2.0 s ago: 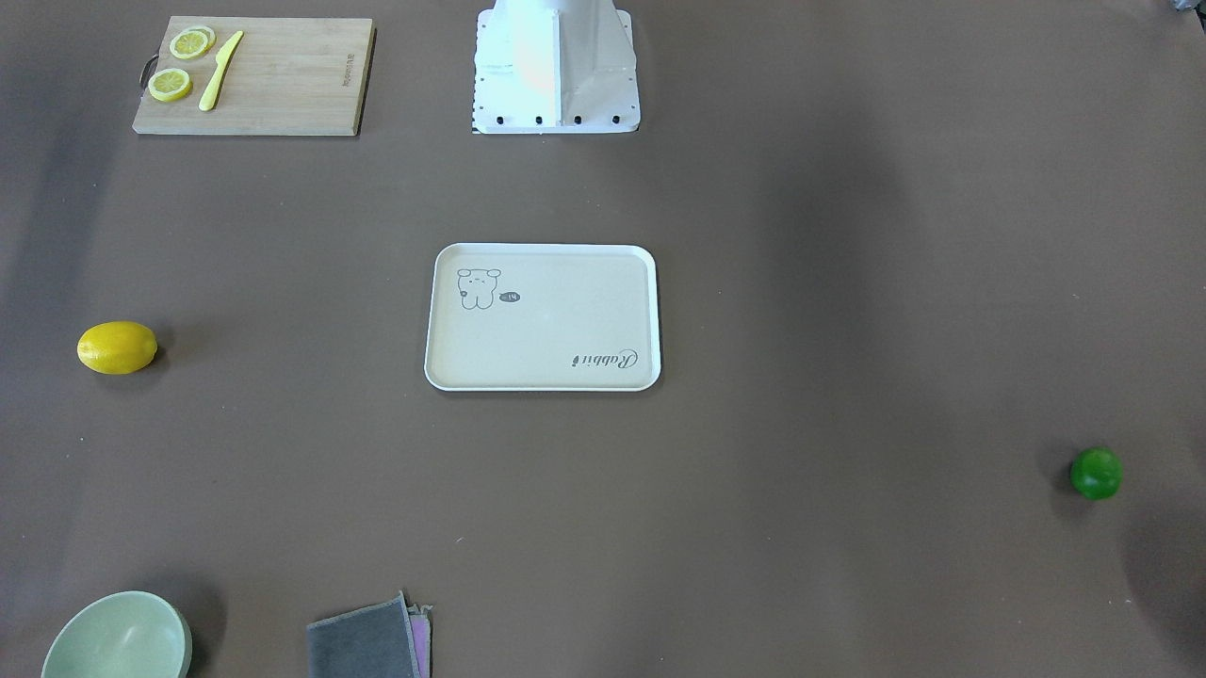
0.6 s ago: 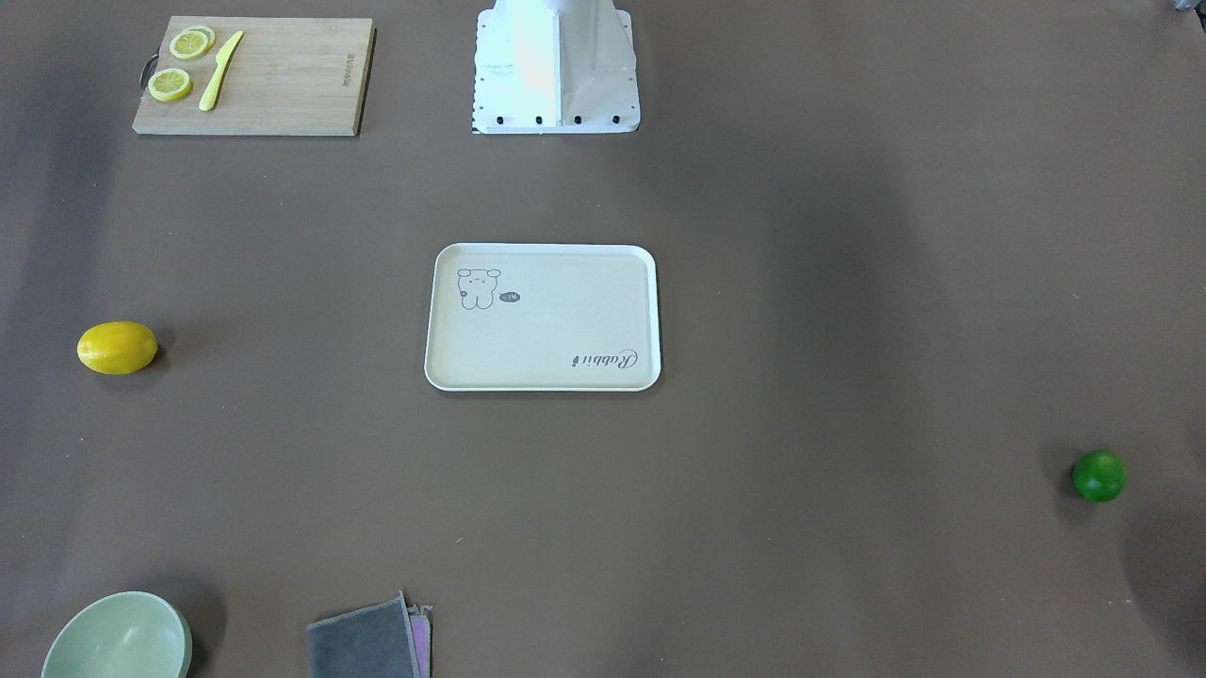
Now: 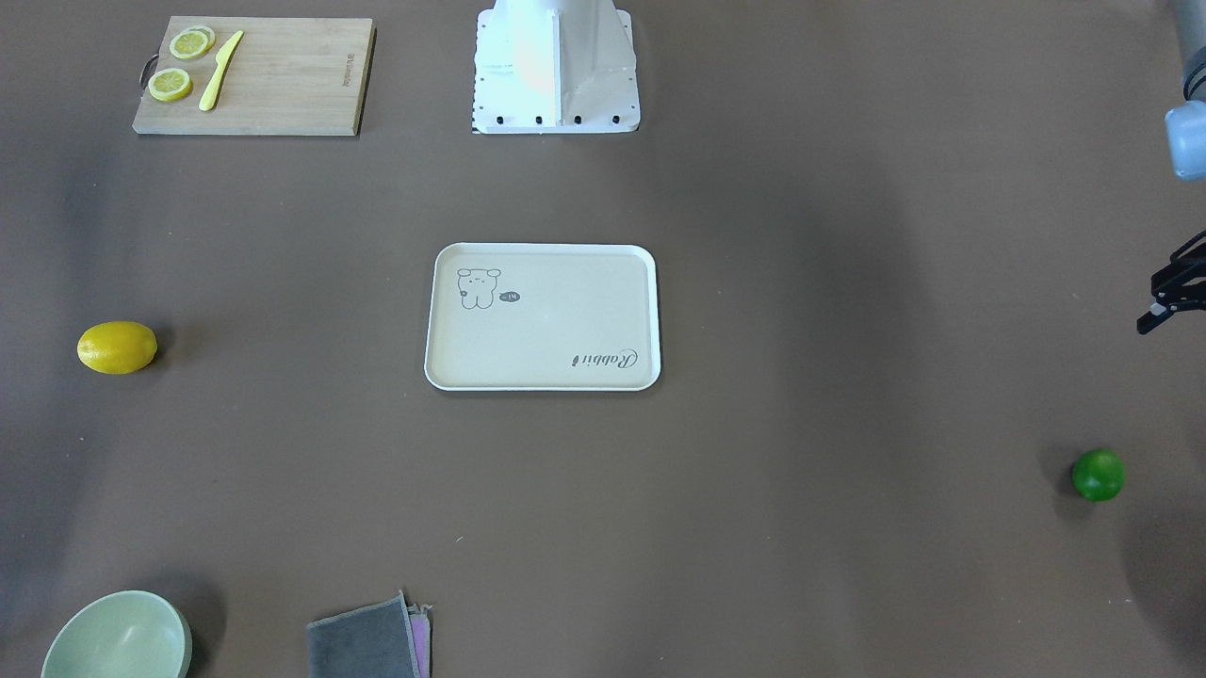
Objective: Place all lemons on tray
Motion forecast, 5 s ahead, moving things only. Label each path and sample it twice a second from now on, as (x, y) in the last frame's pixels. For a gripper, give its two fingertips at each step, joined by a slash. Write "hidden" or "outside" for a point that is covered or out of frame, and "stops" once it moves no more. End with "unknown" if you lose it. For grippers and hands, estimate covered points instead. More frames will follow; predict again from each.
green lime: (1099, 475) (1099, 475) (1099, 475) (1099, 475) (1088, 477) (1076, 481) (1030, 475) (850, 415) (728, 377) (606, 340) (512, 311)
robot's left gripper: outside/(1143, 331) (1179, 446)/(1102, 408) (1143, 490)/(1065, 456) (1137, 493)/(1061, 461) (1130, 484)/(1068, 458) (1107, 484)/(1068, 467) (1042, 477)/(1004, 461) (851, 409)/(818, 394) (700, 354)/(670, 340) (623, 319)/(585, 303) (702, 330)/(644, 301)
robot's right gripper: outside (36, 303)/outside (47, 306)/outside stops

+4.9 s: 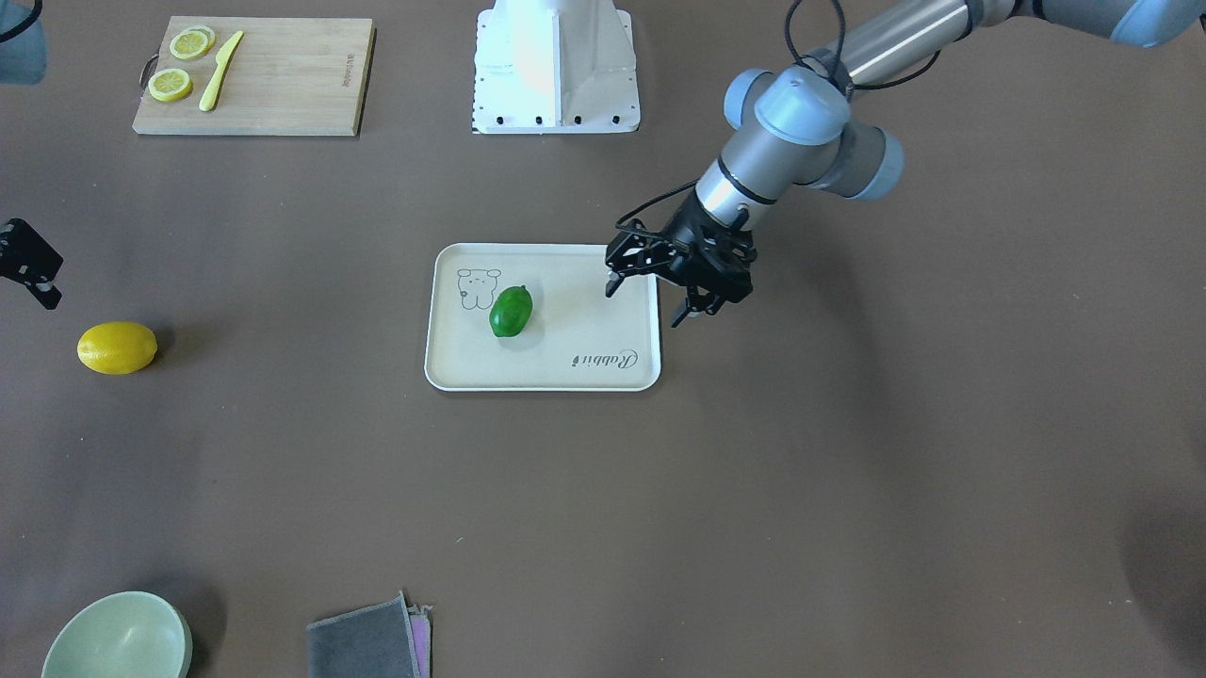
yellow lemon: (117, 347) (117, 347) (117, 347) (118, 347) (119, 348) (120, 348) (203, 333) (303, 314) (390, 298) (428, 292) (467, 286)
robot's left gripper: (670, 321)/(613, 293) (781, 350)/(721, 318) (798, 355)/(737, 323) stops
robot's right gripper: (52, 303)/outside (45, 310)/outside (62, 330)/(5, 297) (110, 351)/(66, 310) (130, 368)/(93, 324) (127, 373)/(97, 335) (174, 372)/(139, 339) (303, 349)/(253, 328) (430, 307)/(376, 298) (496, 280)/(441, 275) (491, 285)/(422, 277)

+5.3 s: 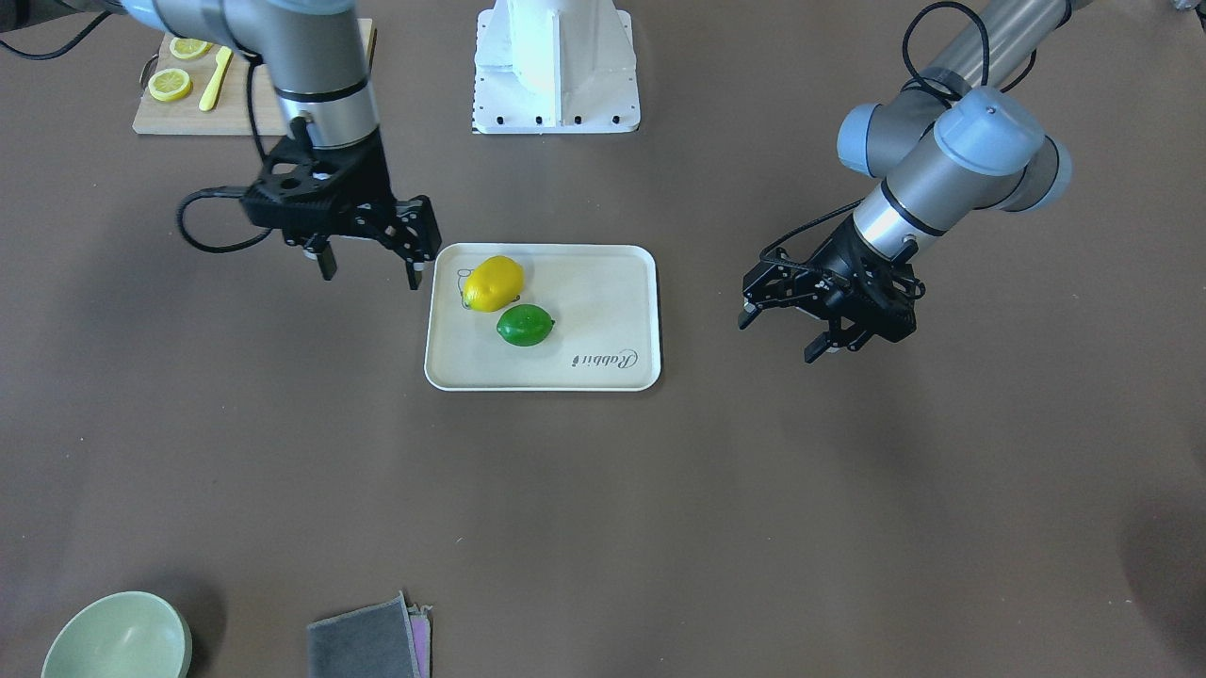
robot's left gripper: (804, 356)/(744, 325) (852, 368)/(788, 335) (1064, 375)/(979, 335) outside outside outside outside outside outside outside outside
robot's right gripper: (414, 286)/(336, 278) (178, 299)/(79, 305) outside outside outside outside outside outside outside stops

